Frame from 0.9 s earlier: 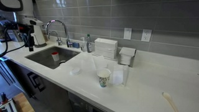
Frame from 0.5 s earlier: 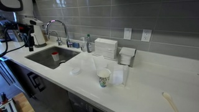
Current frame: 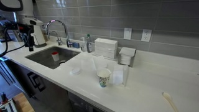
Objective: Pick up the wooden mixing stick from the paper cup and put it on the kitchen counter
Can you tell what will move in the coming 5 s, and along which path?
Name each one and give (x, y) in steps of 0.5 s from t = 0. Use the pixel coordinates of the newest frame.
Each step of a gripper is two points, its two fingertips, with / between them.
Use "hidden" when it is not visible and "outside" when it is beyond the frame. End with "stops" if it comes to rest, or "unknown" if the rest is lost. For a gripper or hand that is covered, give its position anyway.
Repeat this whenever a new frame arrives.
gripper: (32, 51)/(28, 48) (33, 51)/(29, 47) (39, 56)/(35, 50) (47, 63)/(44, 55) (59, 64)/(56, 54) (59, 65)/(57, 54) (74, 65)/(75, 55) (89, 64)/(93, 55) (96, 65)/(104, 58) (97, 65)/(104, 58) (98, 69)/(106, 62)

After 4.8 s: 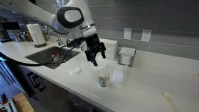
wooden mixing stick: (106, 78) (106, 78) (106, 78) (106, 78) (106, 78) (106, 76) (107, 74) (108, 69) (106, 64) (112, 62) (120, 60)
gripper: (97, 66)/(104, 59) (101, 73)/(108, 66) (105, 77)/(110, 71) (109, 75)/(112, 71) (111, 74)/(112, 72) (111, 74)/(112, 73) (112, 70)/(113, 70) (114, 63)/(114, 63) (112, 63)/(113, 62) (116, 58)/(117, 57) (130, 59)/(131, 58)

